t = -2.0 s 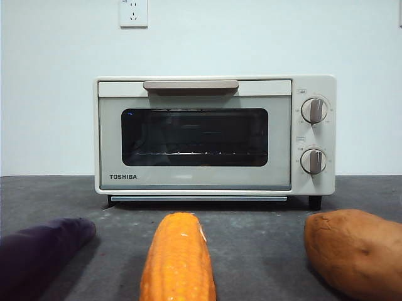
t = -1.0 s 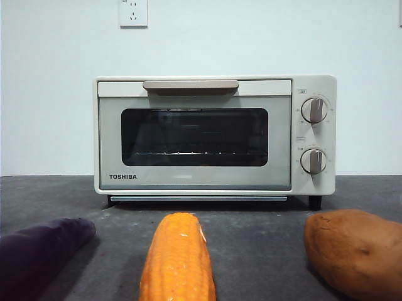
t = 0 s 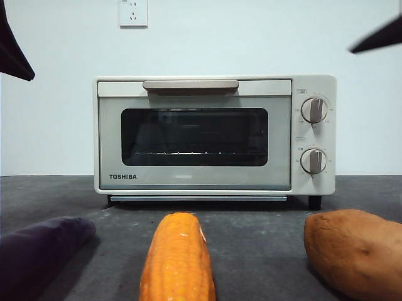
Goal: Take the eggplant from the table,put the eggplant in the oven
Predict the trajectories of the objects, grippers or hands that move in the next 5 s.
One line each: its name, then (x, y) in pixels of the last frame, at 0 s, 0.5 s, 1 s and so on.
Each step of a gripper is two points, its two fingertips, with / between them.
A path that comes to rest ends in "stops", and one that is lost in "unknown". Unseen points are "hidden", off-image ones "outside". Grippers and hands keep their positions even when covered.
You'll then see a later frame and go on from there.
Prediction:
purple eggplant: (33, 257) (33, 257) (32, 257) (30, 257) (64, 224) (172, 70) hidden hidden hidden hidden hidden
oven door with glass window: (195, 135) (195, 135) (195, 135) (195, 135) (195, 135) (195, 135) (195, 135) (195, 135) (195, 135) (192, 156) (190, 204)
left gripper: (31, 80)/(35, 75) (31, 80)/(35, 75) (29, 77)/(33, 72) (25, 77)/(29, 71) (27, 69)/(30, 64) (33, 38)/(36, 33) (102, 45)/(105, 41) (184, 67)/(187, 63) (191, 83)/(195, 80) (181, 69)/(185, 65) (154, 29)/(160, 26)
right gripper: (350, 51)/(333, 0) (207, 104)/(149, 47) (90, 212)/(0, 182) (74, 262)/(0, 253) (75, 228)/(23, 227) (140, 91)/(109, 98) outside outside outside outside outside

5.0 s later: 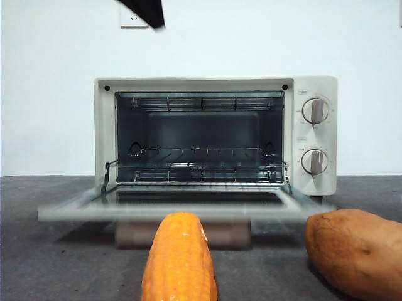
purple eggplant: hidden hidden (208, 68) (208, 128) (209, 143) (211, 143) (212, 143) (212, 143) (212, 143) (213, 142) (213, 136)
oven door with glass window: (190, 204) (189, 201) (189, 201) (189, 201) (189, 201) (189, 201) (189, 201) (189, 201) (189, 200) (190, 198) (194, 175)
left gripper: (158, 29)/(164, 26) (59, 21)/(64, 18) (0, 110)/(4, 105) outside outside (4, 120)/(8, 115) (19, 169)/(24, 164) (37, 222)/(43, 217) (48, 236)/(54, 231) (61, 236)/(66, 231) (77, 207)/(82, 200)
right gripper: outside outside (191, 72)/(179, 77) (203, 127)/(195, 136) (204, 133)/(196, 143) (197, 120)/(184, 134) (205, 46)/(186, 56) outside outside outside outside

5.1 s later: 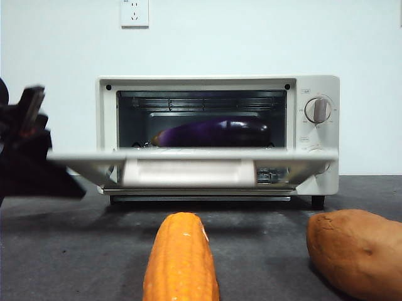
oven door with glass window: (195, 169) (196, 135) stops
left gripper: (81, 199)/(85, 193) (99, 119)/(103, 114) (86, 66)/(89, 62) (40, 57)/(43, 52) (6, 97)/(9, 91) outside outside outside outside outside outside
right gripper: outside outside (320, 24)/(315, 22) (368, 101)/(363, 96) (363, 126)/(359, 121) (361, 130)/(357, 124) (360, 129)/(356, 123) (361, 129)/(357, 123) outside outside outside

